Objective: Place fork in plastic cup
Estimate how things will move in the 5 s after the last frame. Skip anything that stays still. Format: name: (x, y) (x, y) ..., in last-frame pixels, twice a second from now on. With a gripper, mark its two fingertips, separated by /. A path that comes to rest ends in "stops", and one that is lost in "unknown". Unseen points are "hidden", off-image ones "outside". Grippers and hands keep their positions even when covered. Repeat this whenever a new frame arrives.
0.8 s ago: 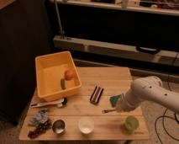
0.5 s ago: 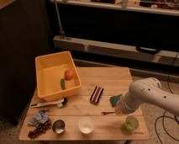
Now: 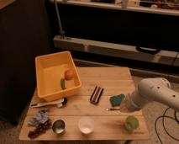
metal fork: (117, 109) (120, 107) (120, 106) (119, 110) (116, 113) (117, 116) (118, 118) (117, 120) (118, 120) stops
robot's right gripper: (120, 109)/(120, 108) (123, 106)/(123, 105) (124, 106)/(123, 105) (122, 110)/(122, 108) (120, 114)/(119, 112) (121, 116)/(121, 114) (122, 118)/(121, 116) (121, 120)/(121, 119) (121, 121)/(121, 119) (123, 119)/(123, 118) (123, 123)/(122, 115)

